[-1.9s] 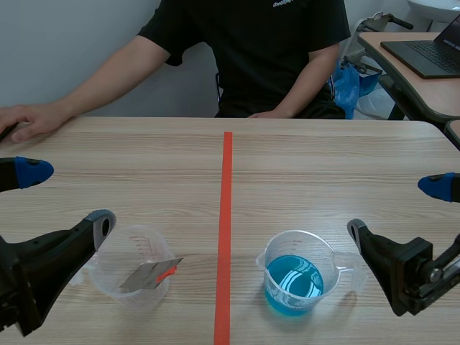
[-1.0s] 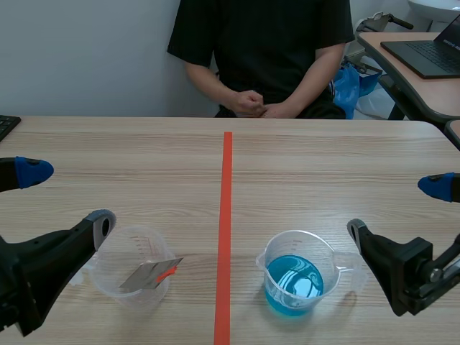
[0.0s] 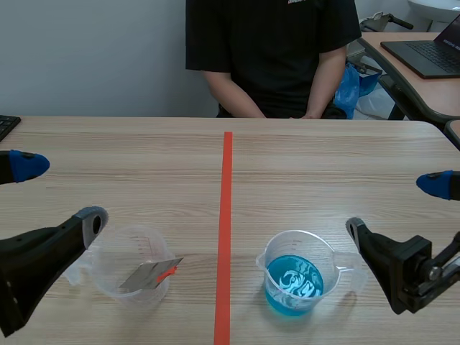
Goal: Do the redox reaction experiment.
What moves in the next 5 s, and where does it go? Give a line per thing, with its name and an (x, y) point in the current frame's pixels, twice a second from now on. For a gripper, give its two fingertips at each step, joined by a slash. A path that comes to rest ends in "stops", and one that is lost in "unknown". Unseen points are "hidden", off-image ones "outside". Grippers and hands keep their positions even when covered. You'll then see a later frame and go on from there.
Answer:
metal plate with red tab: (150, 275) (150, 275) (150, 275) (150, 275) (150, 275) (150, 275) (150, 275) (150, 276) (148, 279) (145, 277) (138, 252)
robot's left gripper: (41, 164)/(94, 206) (4, 144)/(51, 191) outside outside outside outside outside outside stops
robot's right gripper: (354, 223)/(419, 185) (341, 203)/(407, 158) (312, 244)/(362, 177) (309, 225)/(351, 148) (251, 268)/(283, 171) (215, 335)/(233, 217) outside/(193, 235) (166, 325)/(173, 249) (171, 290)/(172, 281) (165, 280)/(166, 276) (156, 231)/(156, 228)

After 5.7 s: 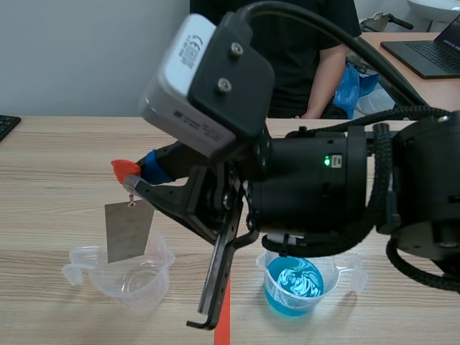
metal plate with red tab: (129, 218) (136, 188) (197, 176) (255, 166) (300, 152) (337, 155) (372, 164) (376, 166) (374, 165) stops
robot's left gripper: outside outside outside outside outside outside outside outside outside (20, 110)/(60, 146) (141, 131)/(142, 132)
robot's right gripper: (131, 181)/(133, 178) (109, 121)/(112, 117) (223, 137)/(225, 134) (303, 98)/(304, 95) (349, 87)/(351, 86) (403, 83)/(405, 81) (425, 107)/(426, 105) (425, 106)/(426, 104) (425, 105)/(426, 103) (424, 102)/(425, 100) (426, 101)/(427, 99)

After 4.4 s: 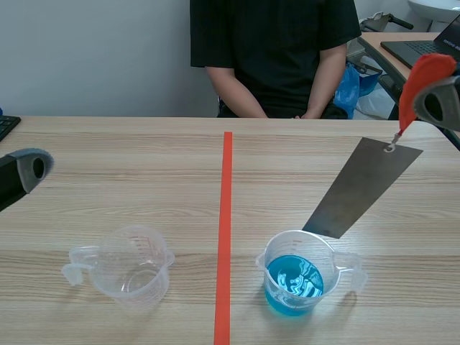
metal plate with red tab: (374, 163) (374, 162) (373, 159) (371, 155) stops
robot's left gripper: outside/(44, 150) (118, 118)/(126, 127) (191, 170)/(191, 170) (242, 195)/(242, 195) (252, 218)/(252, 218) (257, 209)/(257, 209) (257, 209)/(257, 209) (250, 204)/(250, 204) (180, 166)/(180, 166) (77, 138)/(77, 138) outside
robot's right gripper: (425, 102)/(426, 100) (426, 102)/(427, 100) (425, 100)/(427, 98) (424, 93)/(425, 91) stops

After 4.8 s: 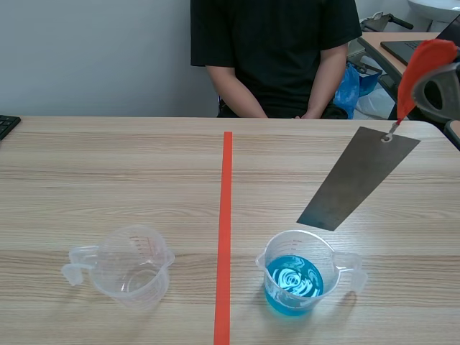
metal plate with red tab: (370, 153) (370, 153) (364, 157) (339, 175) (348, 178) (338, 191) (331, 206) (325, 223) (320, 239) (315, 240) (314, 241)
robot's right gripper: (424, 90)/(425, 88) (424, 90)/(425, 88) (411, 101)/(412, 99) (388, 117)/(389, 115) (393, 122)/(394, 119) (373, 142)/(374, 140) (363, 161)/(364, 159) (354, 191)/(355, 189) (338, 201)/(339, 200) (334, 203)/(335, 201) (334, 203)/(335, 201)

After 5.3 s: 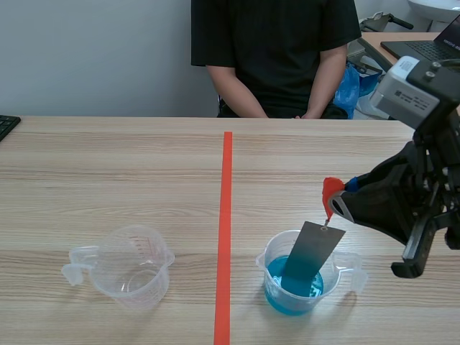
metal plate with red tab: (314, 241) (314, 239) (314, 229) (314, 219) (326, 195) (331, 188) (334, 179) (336, 179) (355, 172) stops
robot's left gripper: outside outside outside outside outside outside outside outside (71, 205)/(71, 205) (159, 231)/(159, 231) (234, 259)/(234, 259)
robot's right gripper: (334, 202)/(335, 201) (334, 202)/(335, 201) (332, 207)/(333, 205) (334, 187)/(335, 185) (354, 150)/(355, 148) (378, 131)/(379, 129) (373, 126)/(374, 123) (379, 121)/(380, 119) (401, 116)/(402, 113) stops

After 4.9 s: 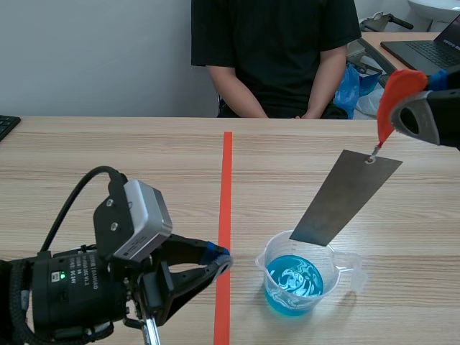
metal plate with red tab: (354, 173) (354, 173) (354, 173) (354, 173) (354, 173) (354, 173) (354, 173) (354, 173) (355, 175) (346, 180) (335, 192)
robot's left gripper: (227, 258)/(227, 258) (235, 246)/(235, 246) (236, 243)/(236, 243) (236, 243)/(236, 243) (212, 224)/(212, 224) (120, 203)/(120, 203) outside outside outside stops
robot's right gripper: (401, 116)/(402, 113) (401, 116)/(402, 113) (401, 116)/(402, 113) (401, 116)/(402, 113) (401, 116)/(402, 113) (401, 116)/(402, 113) (401, 116)/(402, 113) (401, 116)/(402, 114) (401, 117)/(402, 115) (387, 125)/(388, 123) (381, 138)/(382, 136)

